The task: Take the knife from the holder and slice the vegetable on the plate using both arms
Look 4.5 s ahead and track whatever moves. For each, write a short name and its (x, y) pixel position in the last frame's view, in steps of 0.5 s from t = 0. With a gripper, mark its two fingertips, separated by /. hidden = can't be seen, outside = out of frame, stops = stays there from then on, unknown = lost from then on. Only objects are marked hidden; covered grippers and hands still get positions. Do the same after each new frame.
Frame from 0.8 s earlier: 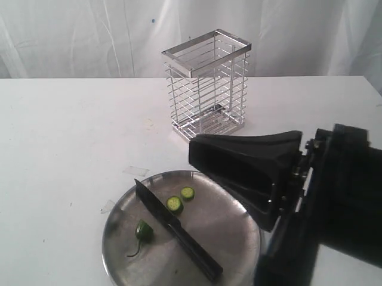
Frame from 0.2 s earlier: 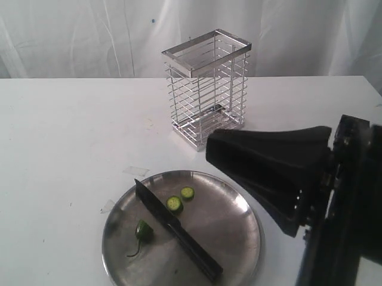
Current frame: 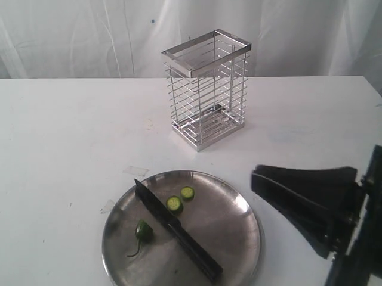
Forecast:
robot's right gripper: (253, 177)/(253, 177) (349, 234)/(349, 234) (350, 241)/(350, 241) stops

